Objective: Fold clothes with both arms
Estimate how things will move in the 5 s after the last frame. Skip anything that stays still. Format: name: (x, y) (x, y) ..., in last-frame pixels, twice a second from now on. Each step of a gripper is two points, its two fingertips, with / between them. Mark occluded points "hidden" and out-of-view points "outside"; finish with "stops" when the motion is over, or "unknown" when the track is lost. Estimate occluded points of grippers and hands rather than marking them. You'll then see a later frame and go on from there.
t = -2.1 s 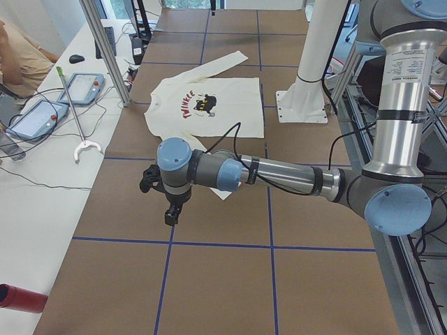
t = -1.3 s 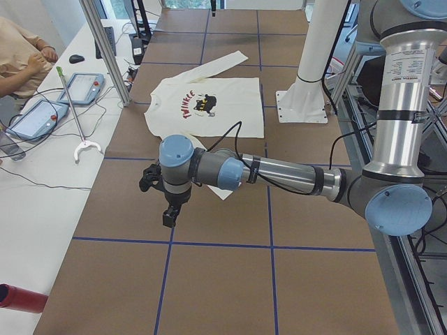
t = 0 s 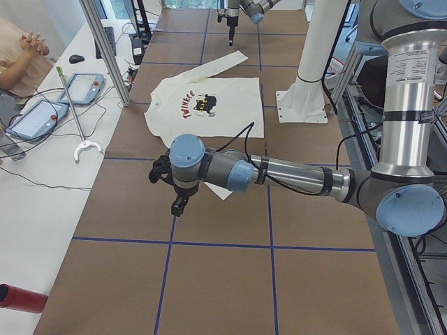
robot's left gripper: (180, 211)/(192, 190) (180, 211)/(192, 189) (180, 211)/(192, 189) (181, 211)/(192, 189) (181, 211)/(192, 190) (181, 211)/(192, 189) (180, 210)/(192, 188) (181, 209)/(192, 187) (181, 208)/(193, 186) (182, 202)/(192, 180) (193, 193)/(198, 172)
robot's right gripper: (231, 47)/(232, 43) (236, 52)/(238, 48) (238, 53)/(240, 49) (239, 53)/(240, 51) (240, 53)/(240, 52) (240, 52)/(240, 52) (230, 55)/(230, 55) (205, 70)/(205, 70) (195, 107)/(195, 106) (200, 125)/(202, 123) (196, 112)/(204, 108)

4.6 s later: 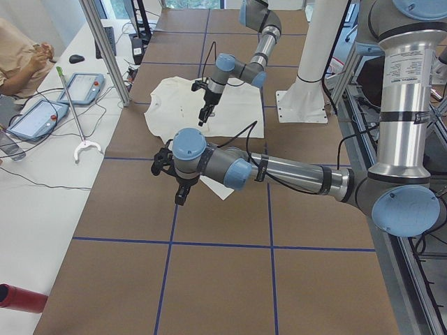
robot's left gripper: (182, 200)/(192, 178) (195, 193)/(199, 172) (209, 199)/(212, 181) (216, 202)/(219, 188) (220, 203)/(222, 190) (222, 201)/(224, 191) (224, 199)/(225, 195) (224, 196)/(224, 196) (228, 173)/(228, 173) (209, 119)/(209, 119) (182, 75)/(182, 75)
robot's right gripper: (200, 126)/(203, 123) (196, 108)/(203, 104) (196, 66)/(203, 65) (198, 59)/(205, 59) (199, 59)/(206, 58) (199, 59)/(206, 59) (199, 59)/(206, 58) (199, 59)/(206, 58) (199, 58)/(206, 57) (199, 44)/(206, 44) (201, 32)/(207, 32)

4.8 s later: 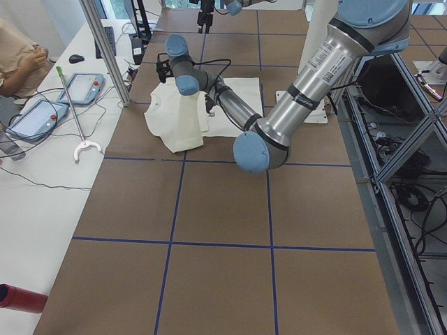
robot's left gripper: (187, 85)/(187, 85) (184, 66)/(184, 66) (188, 69)/(188, 69) (191, 63)/(191, 61) (198, 65)/(196, 58) (199, 85)/(198, 78) (201, 93)/(200, 86) stops
robot's right gripper: (201, 35)/(207, 35) (202, 29)/(208, 30) (203, 29)/(209, 30) (204, 29)/(210, 29) (205, 34)/(211, 34) (219, 61)/(225, 59) (240, 79)/(247, 77) (248, 81)/(256, 77) (254, 82)/(260, 77) stops

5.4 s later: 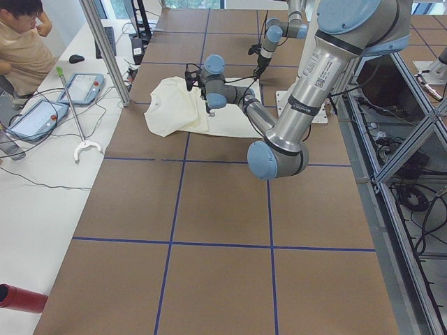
robot's left gripper: (202, 97)/(201, 89) (202, 99)/(201, 91) (212, 118)/(209, 109) (223, 122)/(220, 114) (224, 122)/(220, 114) (224, 122)/(220, 114) (224, 122)/(220, 114) (224, 121)/(220, 113) (230, 121)/(226, 113) (249, 133)/(245, 126) (258, 137)/(253, 130)

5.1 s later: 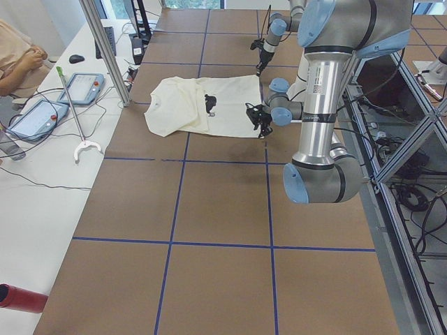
cream long-sleeved shirt: (205, 107) (205, 107) (205, 107) (205, 107) (208, 106) (213, 104) (218, 102) (209, 103) (199, 104) (195, 105) (194, 106)
robot's left gripper: (259, 137)/(255, 130) (264, 138)/(260, 132) (264, 139)/(261, 134) (263, 138)/(262, 136) (263, 133)/(263, 133) (274, 121)/(274, 121) (277, 111)/(277, 111) (246, 104)/(246, 104) (208, 113)/(208, 113) (185, 124)/(185, 124) (180, 128)/(180, 128)
robot's right gripper: (258, 76)/(258, 76) (258, 77)/(258, 77) (258, 77)/(258, 77) (258, 76)/(258, 76) (258, 76)/(258, 76) (264, 69)/(264, 69) (265, 59)/(265, 59) (242, 62)/(242, 62) (209, 63)/(209, 63) (192, 66)/(192, 66) (185, 73)/(185, 73)

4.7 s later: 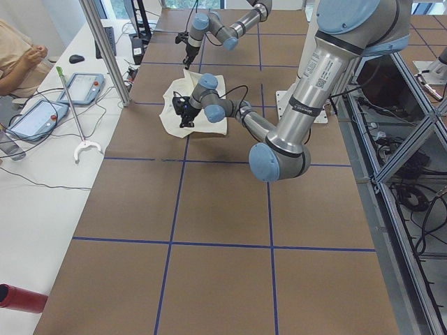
robot's left gripper: (182, 127)/(182, 127) (180, 128)/(180, 128) (179, 132)/(179, 131) (178, 124)/(178, 122) (183, 114)/(182, 110) (185, 107)/(184, 101) stops
robot's right gripper: (187, 70)/(187, 70) (185, 73)/(185, 73) (185, 74)/(185, 73) (184, 73)/(190, 68) (202, 70)/(210, 67) (214, 71)/(223, 69) (217, 75)/(226, 73) (218, 78)/(226, 76) (219, 78)/(224, 77) (221, 77)/(221, 77) (228, 72)/(228, 72)

